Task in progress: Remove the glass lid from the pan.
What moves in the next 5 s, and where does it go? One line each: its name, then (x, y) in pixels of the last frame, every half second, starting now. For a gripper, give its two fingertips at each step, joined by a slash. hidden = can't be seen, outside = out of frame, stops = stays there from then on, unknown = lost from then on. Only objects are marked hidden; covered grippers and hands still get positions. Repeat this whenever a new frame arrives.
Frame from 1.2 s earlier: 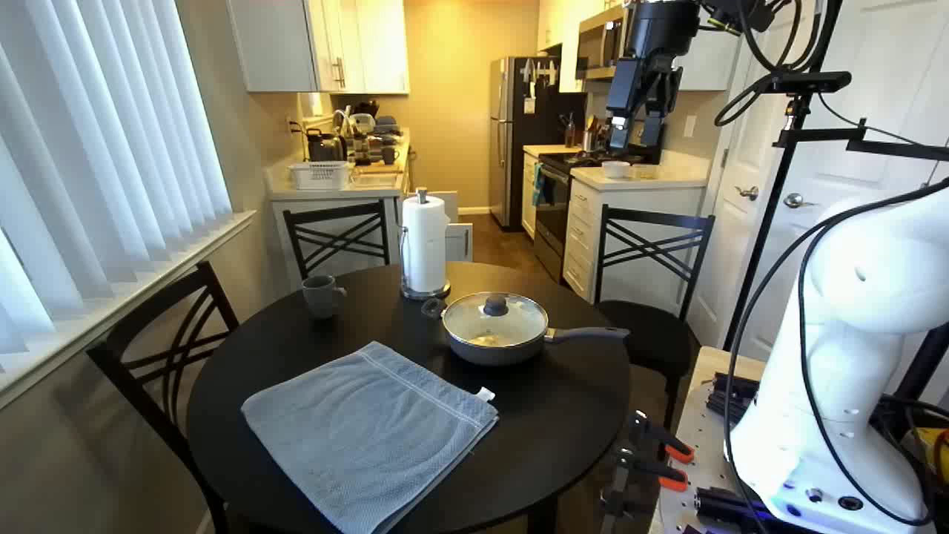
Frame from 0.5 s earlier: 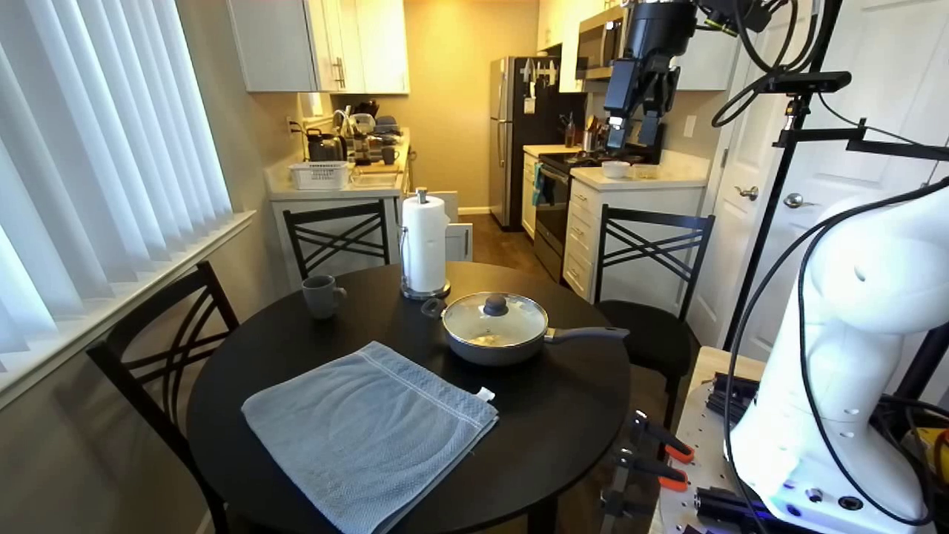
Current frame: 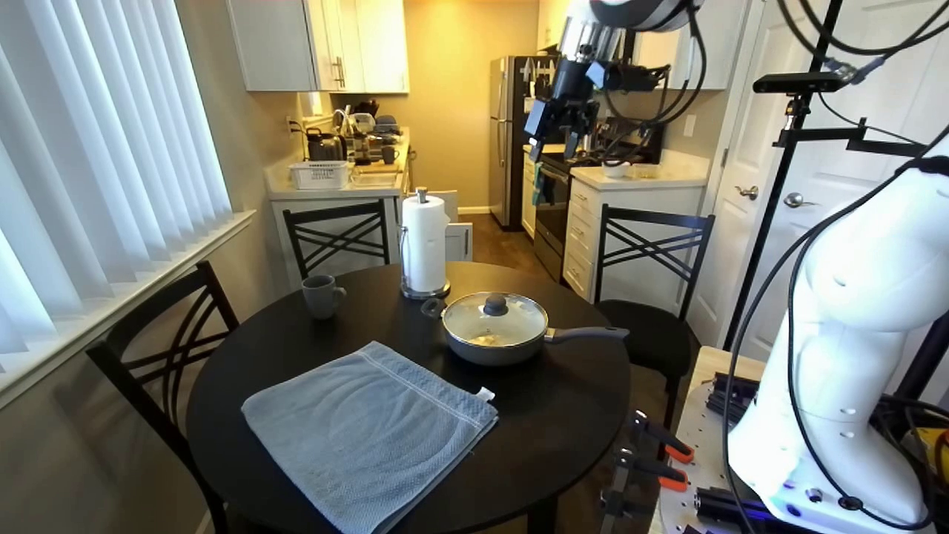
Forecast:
gripper: (569, 157)/(537, 160) (527, 208)/(498, 221) (500, 240)/(468, 247) (500, 239)/(468, 246) (512, 250)/(480, 257) (517, 286)/(486, 293) (511, 300)/(481, 309) (510, 307)/(479, 313) (510, 304)/(480, 307) stops

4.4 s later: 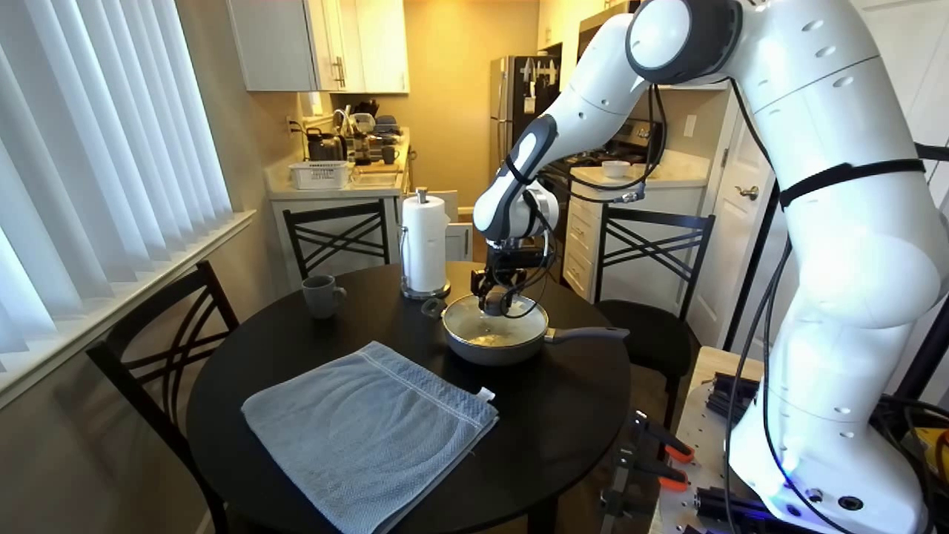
glass lid with knob: (495, 317) (498, 318) (501, 319) (484, 319) (465, 319) (438, 333) (410, 352) (393, 374) (382, 395) stops
gripper: (507, 306)/(482, 309) (504, 305)/(485, 308) (511, 304)/(492, 307) (508, 298)/(490, 302) (476, 291)/(460, 302) (436, 304)/(422, 318) (414, 325)/(402, 339) (389, 351)/(375, 366) (391, 372)/(376, 385) (387, 375)/(369, 393) (388, 373)/(359, 399)

